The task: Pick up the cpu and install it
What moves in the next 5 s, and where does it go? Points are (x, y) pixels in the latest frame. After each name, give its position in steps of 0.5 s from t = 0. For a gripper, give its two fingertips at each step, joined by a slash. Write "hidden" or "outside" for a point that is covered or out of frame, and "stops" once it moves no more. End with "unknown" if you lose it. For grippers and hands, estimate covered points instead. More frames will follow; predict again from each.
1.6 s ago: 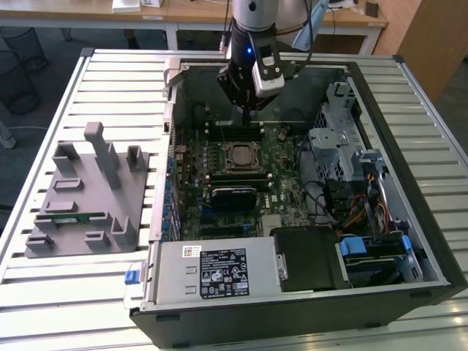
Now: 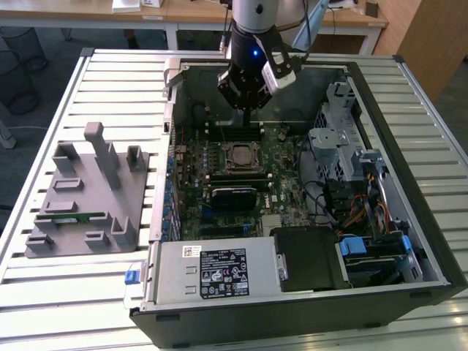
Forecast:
black robot gripper: (245, 126)/(248, 125) (241, 126)/(244, 125) (237, 126)/(240, 125) (233, 126)/(236, 126) (229, 126)/(232, 126) (224, 127)/(227, 126) (220, 128)/(223, 127) (215, 129)/(218, 128) stops

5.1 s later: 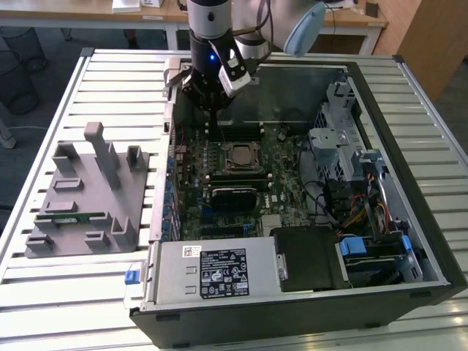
metal CPU socket locking lever: (221, 129) (225, 129) (229, 130) (232, 131) (234, 133) (237, 134) (239, 135) stops
black robot gripper: (212, 128)/(215, 127) (219, 128)/(222, 127) (225, 127)/(228, 127) (227, 128)/(230, 127) (229, 128)/(232, 127) (232, 128)/(235, 128) (234, 129)/(237, 128) (236, 131)/(238, 131) (237, 134)/(240, 133) (239, 137)/(242, 136) (240, 137)/(243, 137)

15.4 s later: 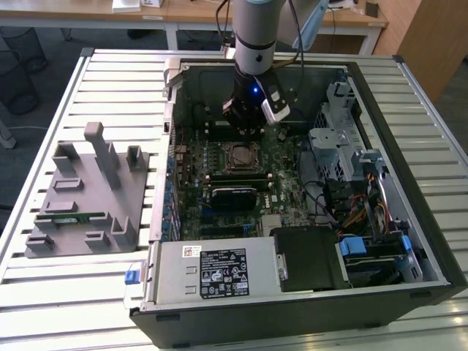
black robot gripper: (246, 145)/(249, 144) (246, 147)/(249, 147) (246, 151)/(249, 150) (247, 151)/(250, 151) (247, 148)/(250, 147) (247, 143)/(250, 142) (248, 142)/(251, 141) (248, 144)/(251, 143) (249, 149)/(252, 148) (248, 154)/(251, 153) (248, 157)/(251, 156)

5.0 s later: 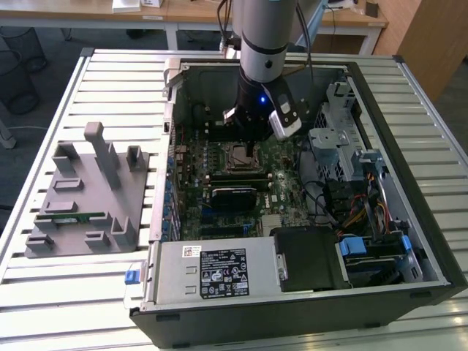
black robot gripper: (248, 157)/(251, 156) (245, 161)/(248, 160) (243, 164)/(245, 163) (241, 166)/(244, 166) (239, 168)/(242, 168) (237, 170)/(240, 169) (235, 171)/(238, 171) (233, 173)/(236, 172) (232, 174)/(235, 173) (230, 174)/(233, 174) (227, 175)/(230, 174)

